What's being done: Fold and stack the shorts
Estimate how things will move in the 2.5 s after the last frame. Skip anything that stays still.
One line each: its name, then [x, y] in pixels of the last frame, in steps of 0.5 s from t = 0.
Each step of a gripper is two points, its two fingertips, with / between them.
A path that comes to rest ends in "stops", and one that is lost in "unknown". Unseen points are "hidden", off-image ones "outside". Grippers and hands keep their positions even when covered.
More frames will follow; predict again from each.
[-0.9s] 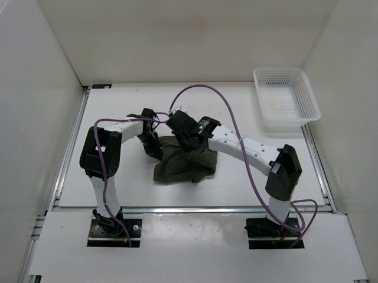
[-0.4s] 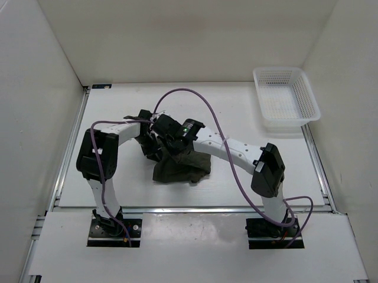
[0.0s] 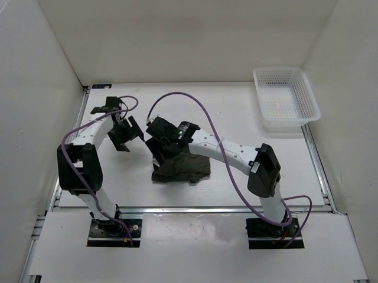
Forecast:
olive green shorts: [181, 159] [181, 158] [181, 158] [170, 155] stops
robot's left gripper: [130, 150]/[144, 141] [152, 143]/[170, 139] [171, 147]/[171, 147] [144, 147]/[160, 142] [150, 137]/[150, 137] [141, 146]/[154, 142]
robot's right gripper: [161, 159]/[175, 149] [206, 148]/[208, 148] [213, 146]/[217, 146] [210, 145]/[215, 145] [188, 148]/[188, 148] [180, 153]/[196, 150]

